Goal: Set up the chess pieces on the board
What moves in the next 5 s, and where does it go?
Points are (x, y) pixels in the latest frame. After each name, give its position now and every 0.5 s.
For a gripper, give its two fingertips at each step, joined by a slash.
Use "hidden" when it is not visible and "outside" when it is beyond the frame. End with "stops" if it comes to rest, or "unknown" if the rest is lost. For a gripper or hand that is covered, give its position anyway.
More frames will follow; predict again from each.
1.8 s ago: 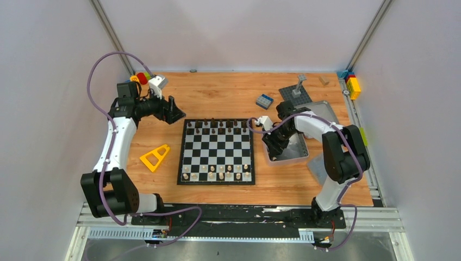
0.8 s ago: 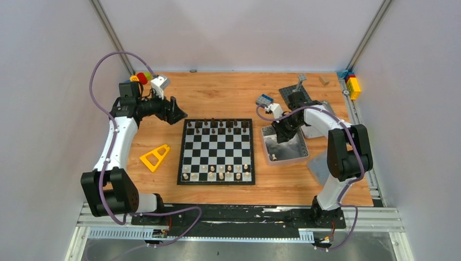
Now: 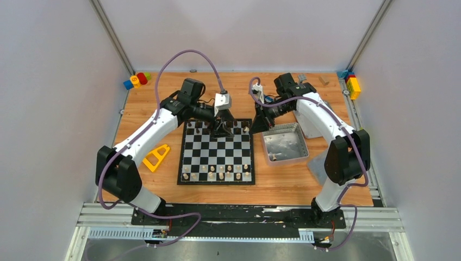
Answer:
light wooden chess piece: (246, 129) (246, 130) (246, 130) (244, 125) (242, 120) (239, 114) (239, 111) stops
robot's left gripper: (234, 120)/(234, 135) (244, 126)/(241, 139) (247, 129)/(245, 138) (247, 132)/(246, 134) (247, 129)/(247, 132) (235, 112)/(235, 113) (235, 110)/(236, 111) stops
robot's right gripper: (250, 132)/(250, 131) (248, 135)/(248, 134) (248, 136)/(248, 135) (248, 136)/(248, 135) (250, 127)/(251, 124) (251, 108)/(254, 104) (243, 107)/(246, 101) (241, 110)/(243, 106) (241, 110)/(241, 108) stops

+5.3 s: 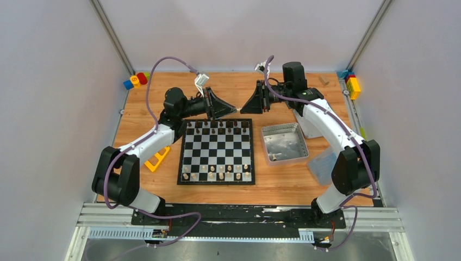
light wooden chess piece: (238, 110) (238, 110) (239, 113) (229, 132) (220, 149) hidden hidden hidden hidden hidden hidden
robot's left gripper: (236, 108)/(236, 109) (236, 108)/(236, 109) (232, 110)/(237, 117) (201, 97)/(211, 105) (152, 101)/(165, 99) (142, 108)/(159, 106) stops
robot's right gripper: (240, 111)/(241, 109) (240, 111)/(241, 110) (241, 112)/(241, 111) (241, 127)/(242, 125) (210, 154)/(210, 151) (205, 171)/(205, 168) (206, 170)/(206, 167) (204, 171)/(204, 168) stops

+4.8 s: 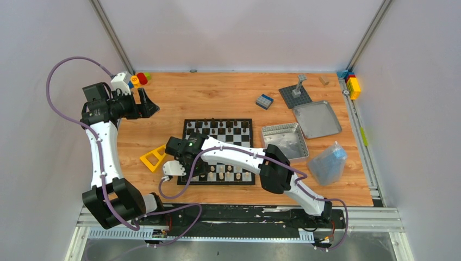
robot's left gripper: (141, 108)/(158, 107) (142, 109)/(158, 108) (142, 109)/(158, 108) (142, 109)/(158, 108) (142, 109)/(158, 108) (142, 108)/(158, 108) (141, 108)/(158, 108) (150, 110)/(165, 111) (164, 107)/(178, 111) stops
robot's right gripper: (205, 173)/(204, 171) (206, 174)/(205, 171) (205, 174)/(205, 171) (206, 173)/(205, 171) (206, 175)/(205, 171) (206, 176)/(204, 170) (201, 160)/(200, 153) (246, 133)/(249, 126) (275, 130)/(280, 122) (277, 129)/(281, 121) (278, 129)/(280, 125)

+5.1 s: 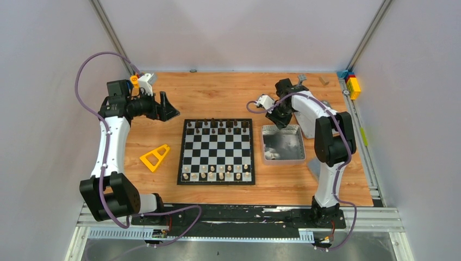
light wooden chess pawn: (272, 156) (271, 150) (270, 144) (269, 141) (269, 142) (269, 143) (269, 142) (268, 142) hidden hidden hidden
robot's right gripper: (280, 128)/(281, 126) (292, 134)/(292, 134) (303, 141)/(303, 141) (302, 146)/(305, 145) (293, 133)/(298, 130) (276, 140)/(281, 134) (272, 144)/(275, 136) (270, 146)/(273, 138) (268, 145)/(270, 139) stops

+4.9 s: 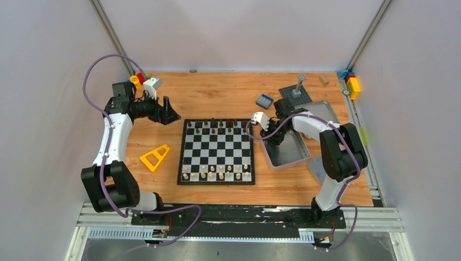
light wooden chess pawn: hidden hidden hidden hidden hidden (237, 117) (238, 117) (238, 117) (238, 116) (238, 110) (239, 106)
robot's left gripper: (168, 111)/(180, 117) (168, 112)/(180, 117) (170, 111)/(182, 117) (203, 114)/(211, 124) (227, 109)/(232, 112) (234, 113)/(238, 114) (237, 115)/(239, 115) (238, 115)/(238, 116) (239, 116)/(240, 116) (236, 106)/(236, 106) (236, 102)/(236, 103)
robot's right gripper: (269, 144)/(270, 140) (269, 144)/(270, 142) (273, 145)/(274, 144) (260, 126)/(260, 124) (241, 122)/(242, 120) (238, 120)/(239, 118) (238, 119)/(238, 117) (238, 119)/(239, 117) (240, 118)/(243, 110) (253, 101)/(257, 96) (247, 105)/(248, 103)

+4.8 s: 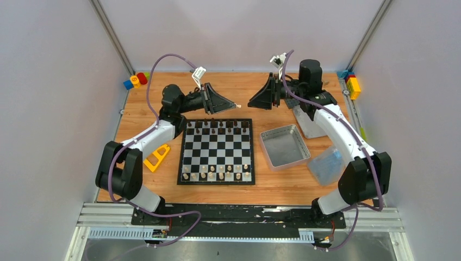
robot's left gripper: (236, 104)/(236, 105) (238, 103)/(238, 104) (240, 104)/(240, 105) (240, 105)/(241, 106) (241, 105)/(241, 106) (242, 109)/(242, 110) (240, 111)/(243, 118) (211, 102)/(217, 111) (154, 105)/(170, 107) (131, 111)/(149, 109) (131, 111)/(149, 109)
robot's right gripper: (248, 103)/(250, 100) (247, 106)/(246, 103) (245, 107)/(244, 106) (244, 107)/(243, 106) (243, 107)/(243, 107) (244, 108)/(244, 108) (245, 112)/(244, 111) (242, 112)/(242, 111) (207, 127)/(208, 125) (196, 158)/(197, 156) (197, 161)/(197, 159)

